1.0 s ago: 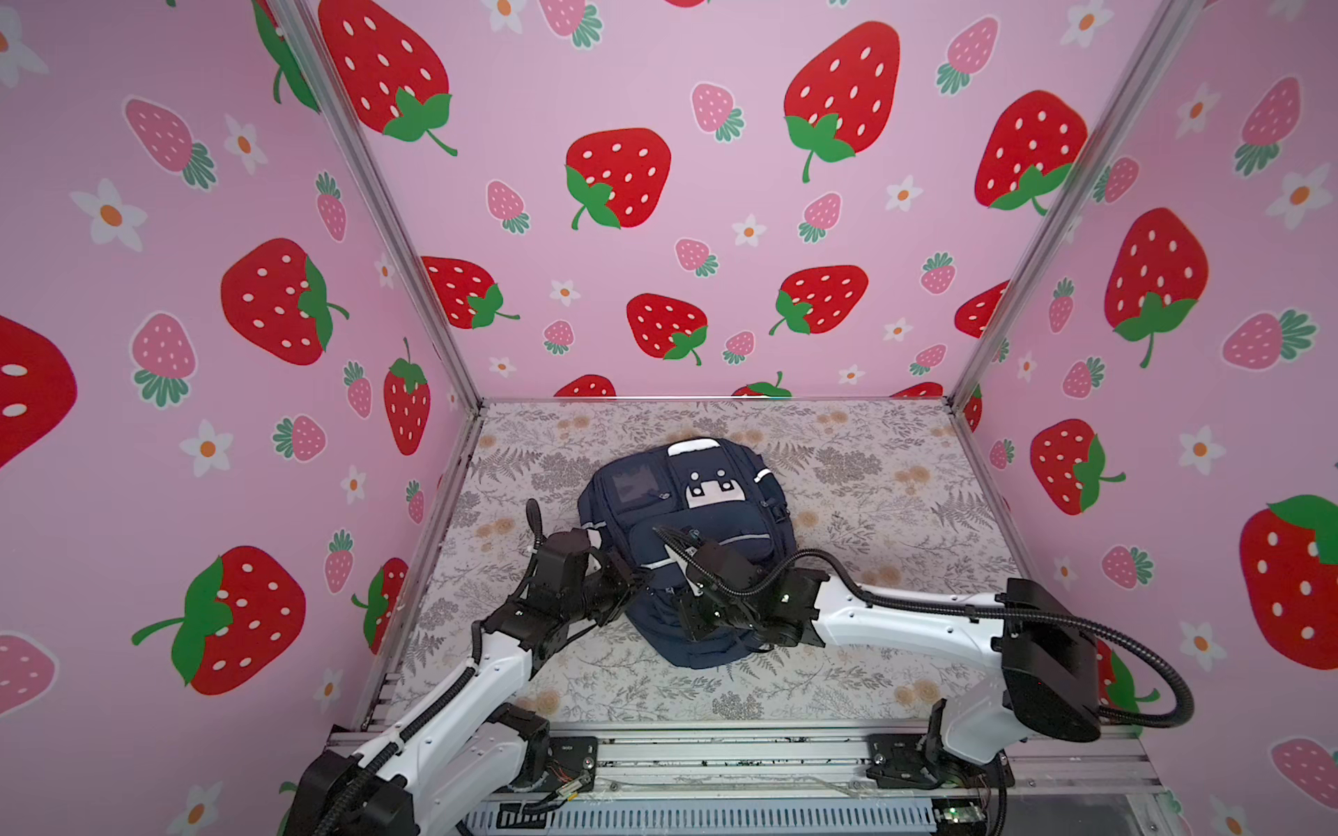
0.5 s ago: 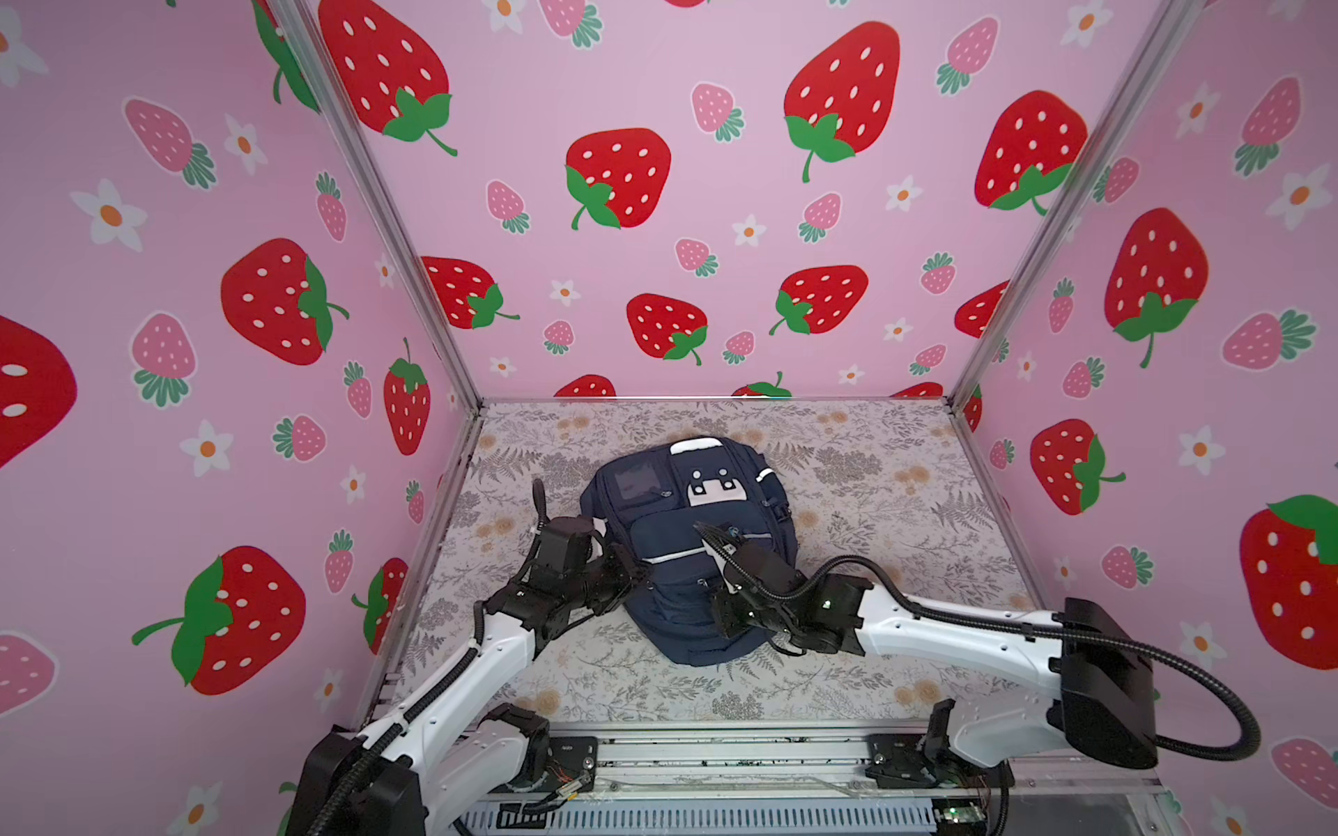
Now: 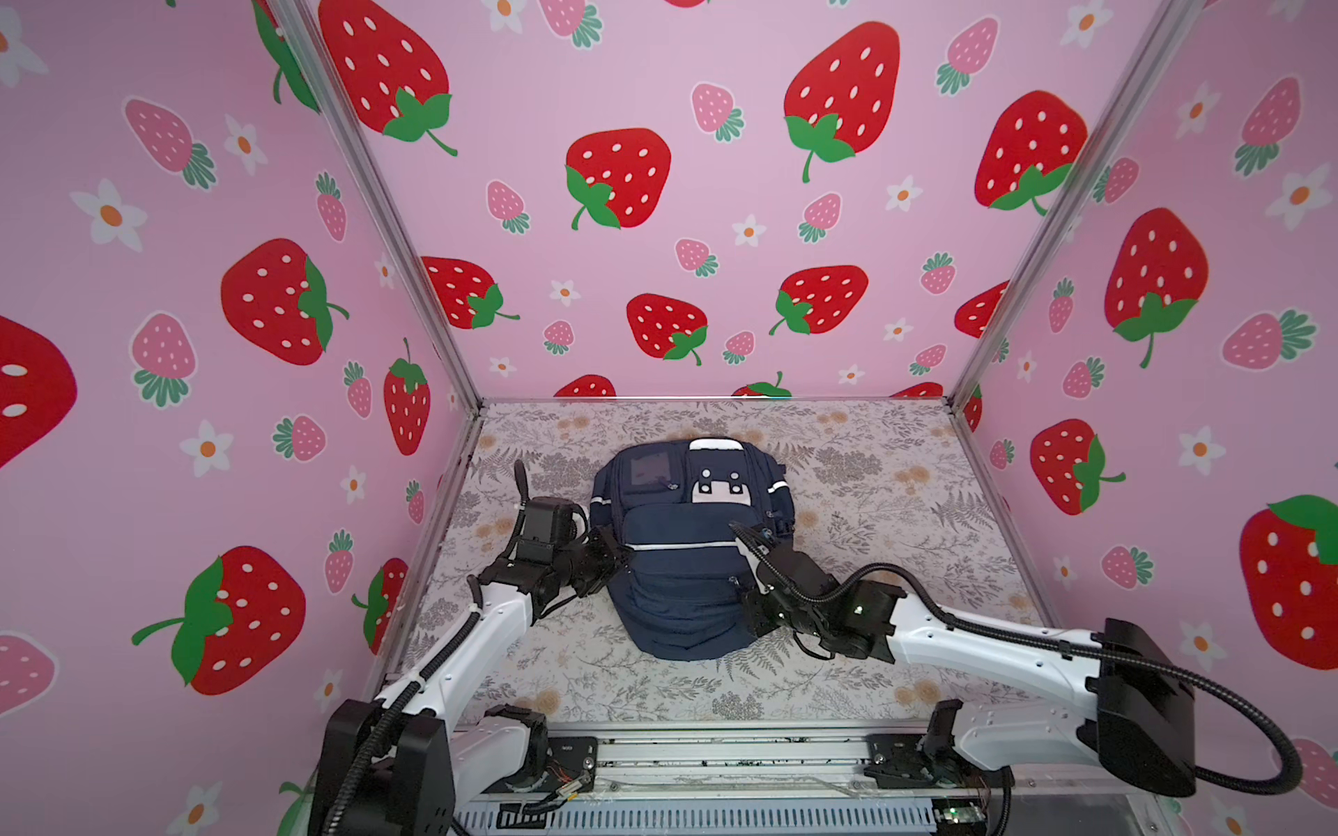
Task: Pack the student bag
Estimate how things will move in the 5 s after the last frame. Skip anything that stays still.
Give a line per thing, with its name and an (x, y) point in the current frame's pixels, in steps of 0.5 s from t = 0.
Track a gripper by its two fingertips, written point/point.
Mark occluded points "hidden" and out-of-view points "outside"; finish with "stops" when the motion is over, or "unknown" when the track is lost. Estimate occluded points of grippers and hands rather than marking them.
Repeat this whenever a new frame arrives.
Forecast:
robot's left gripper: (628, 555)/(631, 551) (635, 560)/(655, 541) (680, 582)/(698, 564) (690, 565)/(691, 564) (692, 562)/(694, 561) (699, 562)/(700, 561) (708, 567)/(710, 566) (698, 555)/(742, 549) (525, 509)/(582, 502) (508, 531)/(558, 523) (530, 520)/(578, 515)
robot's right gripper: (739, 594)/(740, 594) (720, 604)/(721, 603) (722, 602)/(724, 601) (730, 598)/(732, 598) (775, 582)/(776, 582) (788, 554)/(789, 554) (788, 542)/(800, 541) (834, 500)/(871, 506) (916, 518)/(969, 541) (904, 509)/(955, 524) (885, 504)/(937, 511)

